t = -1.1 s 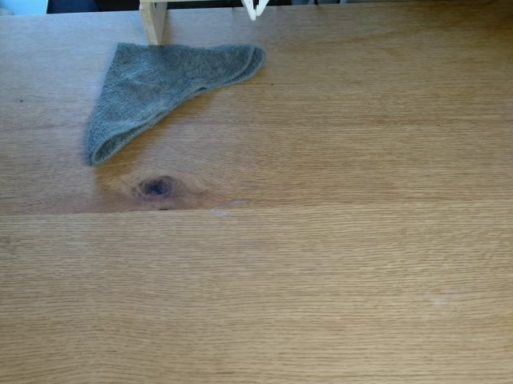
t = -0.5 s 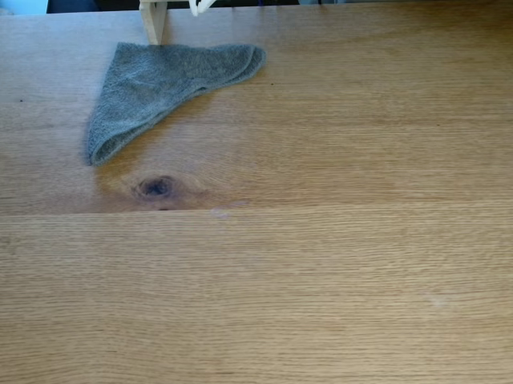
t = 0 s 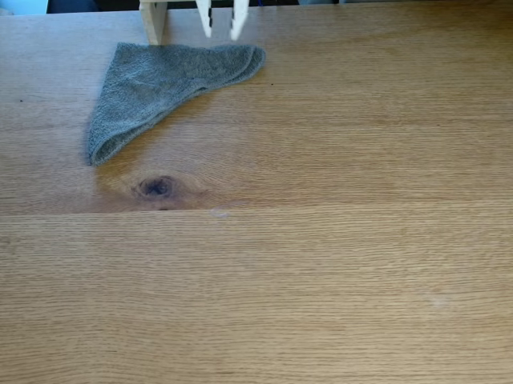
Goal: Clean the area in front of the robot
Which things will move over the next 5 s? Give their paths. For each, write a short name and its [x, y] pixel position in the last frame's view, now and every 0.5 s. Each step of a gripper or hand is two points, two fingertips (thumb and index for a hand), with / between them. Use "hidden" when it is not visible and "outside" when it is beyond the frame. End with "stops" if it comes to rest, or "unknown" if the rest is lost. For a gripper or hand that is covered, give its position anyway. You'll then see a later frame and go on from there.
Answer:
grey folded cloth: [156, 88] [156, 88] [156, 88] [156, 88] [156, 88] [128, 98] [123, 52] [263, 83] [311, 160] [269, 194] [199, 208]
white robot gripper: [208, 37]/[234, 40] [134, 41]/[204, 47] [104, 54]/[174, 63] [123, 70]/[183, 78] [142, 86]/[192, 94] [119, 90]/[138, 94] [115, 24]/[131, 31] [250, 48]/[268, 39] [309, 132]/[326, 115] [275, 185]/[293, 172] [202, 204]/[221, 197]
human hand: outside outside outside outside [460, 18]/[454, 47] [491, 5]/[479, 20] outside outside outside outside outside

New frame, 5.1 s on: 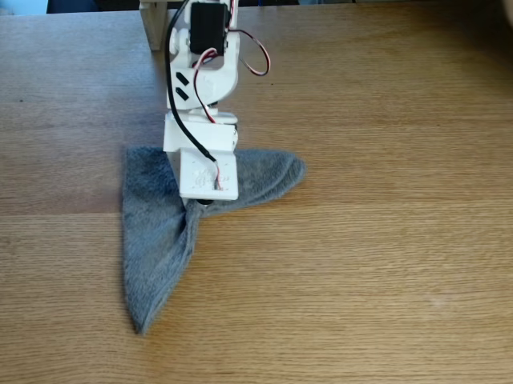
grey folded cloth: [184, 211] [317, 175] [262, 188] [209, 210] [222, 222] [277, 196] [168, 137] [105, 82] [131, 85] [147, 90] [147, 90]
white robot gripper: [187, 208]/[207, 202] [319, 153]/[337, 140] [264, 176]/[284, 165] [212, 206]/[233, 198] [230, 222]/[251, 215] [272, 186]/[294, 180] [138, 105]/[158, 113] [77, 52]/[94, 62] [95, 47]/[143, 60] [141, 39]/[191, 49] [202, 25]/[227, 27]

